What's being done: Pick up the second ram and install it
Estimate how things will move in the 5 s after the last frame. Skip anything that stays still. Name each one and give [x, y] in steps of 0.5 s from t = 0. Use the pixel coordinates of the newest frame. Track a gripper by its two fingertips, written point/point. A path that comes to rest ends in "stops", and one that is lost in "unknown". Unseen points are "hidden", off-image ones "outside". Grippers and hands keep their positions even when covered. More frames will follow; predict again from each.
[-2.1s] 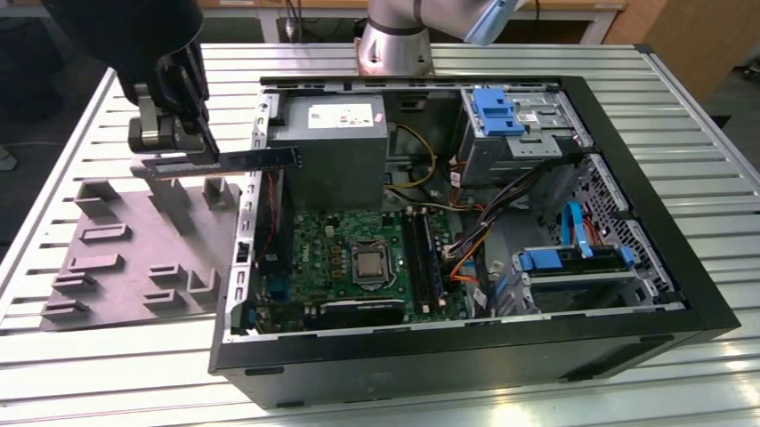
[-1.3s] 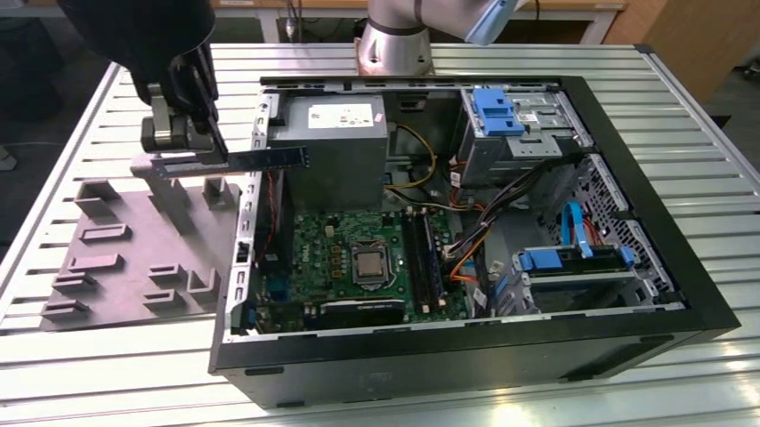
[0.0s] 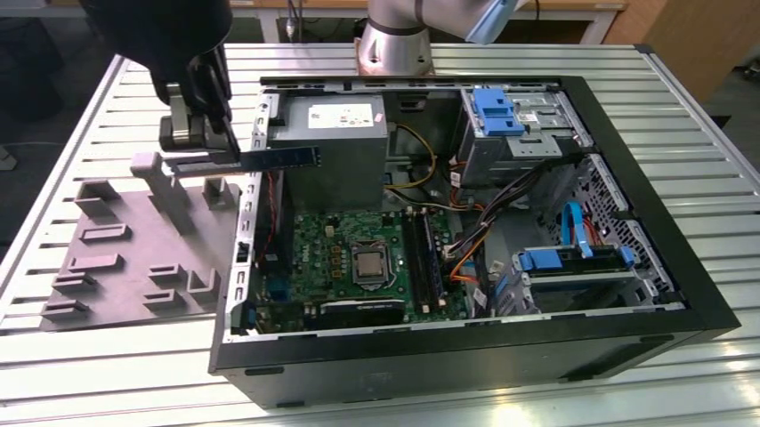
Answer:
dark blue RAM stick: [243, 163] [248, 162] [253, 161] [258, 161] [263, 161] [268, 161] [272, 161] [277, 161] [281, 160] [285, 160] [289, 160]
gripper: [227, 165]/[227, 166] [232, 165]/[232, 166] [237, 164]/[237, 166] [242, 164]/[242, 165] [247, 164]/[247, 165] [252, 164]/[252, 165] [257, 164]/[257, 165] [262, 163]/[262, 165] [266, 163]/[266, 164] [271, 163]/[271, 164] [275, 163]/[275, 164]

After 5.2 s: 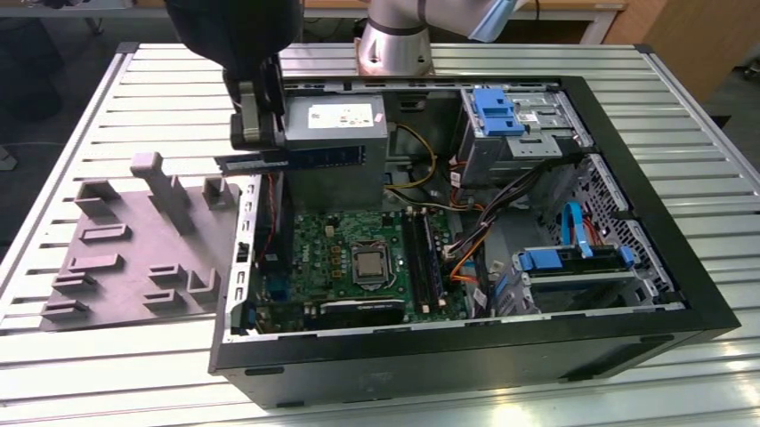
dark blue RAM stick: [291, 160] [294, 160] [298, 160] [302, 160] [305, 160] [309, 159] [312, 159] [315, 159] [319, 159] [323, 159] [328, 159]
gripper: [276, 163]/[276, 164] [279, 163]/[279, 164] [283, 162]/[283, 164] [287, 162]/[287, 164] [291, 162]/[291, 163] [295, 162]/[295, 163] [299, 162]/[299, 163] [303, 162]/[303, 163] [307, 162]/[307, 163] [311, 162]/[311, 163] [316, 162]/[316, 163]

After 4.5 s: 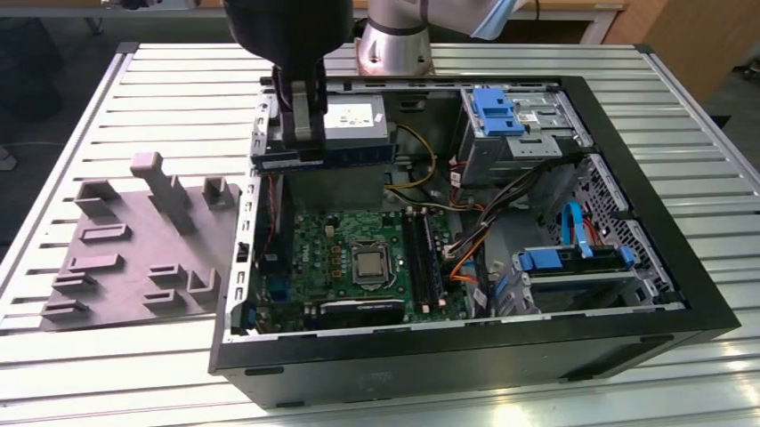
dark blue RAM stick: [323, 159] [328, 159] [333, 159] [338, 159] [342, 160] [345, 162] [347, 163] [349, 165] [352, 167] stops
gripper: [311, 162]/[311, 163] [316, 162]/[316, 163] [320, 162]/[320, 163] [325, 162]/[325, 163] [329, 163]/[329, 164] [333, 164]/[333, 165] [335, 165]/[335, 166] [338, 167]/[338, 168] [340, 169]/[340, 170] stops

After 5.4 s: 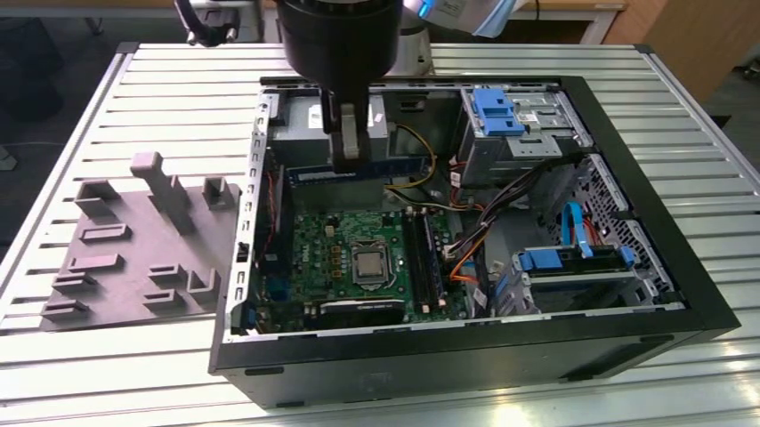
dark blue RAM stick: [357, 172] [359, 173] [361, 175] [363, 176] [365, 177] [367, 179] [369, 180] [370, 181] [372, 184] stops
gripper: [345, 173]/[345, 175] [347, 175]/[347, 176] [350, 176]/[350, 177] [352, 177]/[352, 178] [355, 178]/[355, 179] [357, 179]/[357, 181] [359, 182]/[359, 183] [361, 184]/[361, 185] [363, 186]/[363, 187] stops

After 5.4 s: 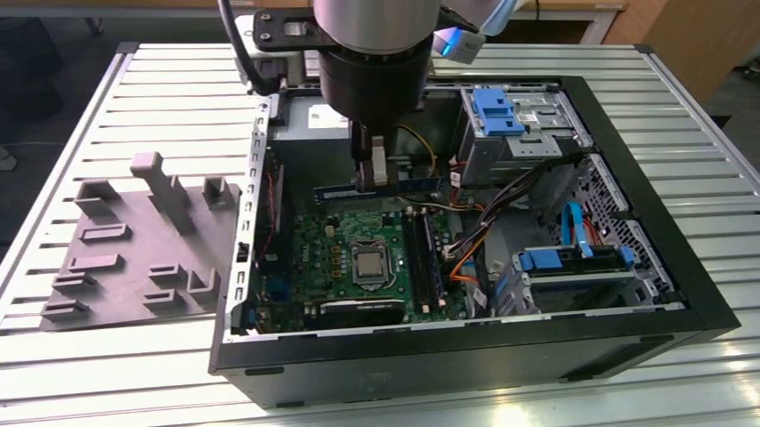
dark blue RAM stick: [376, 191] [378, 193] [379, 195] [380, 197] [381, 199] [382, 201] stops
gripper: [367, 191]/[367, 192] [368, 193]/[368, 194] [370, 195]/[370, 197] [371, 198]/[371, 199] [372, 200]/[372, 201] [373, 202]/[373, 203] stops

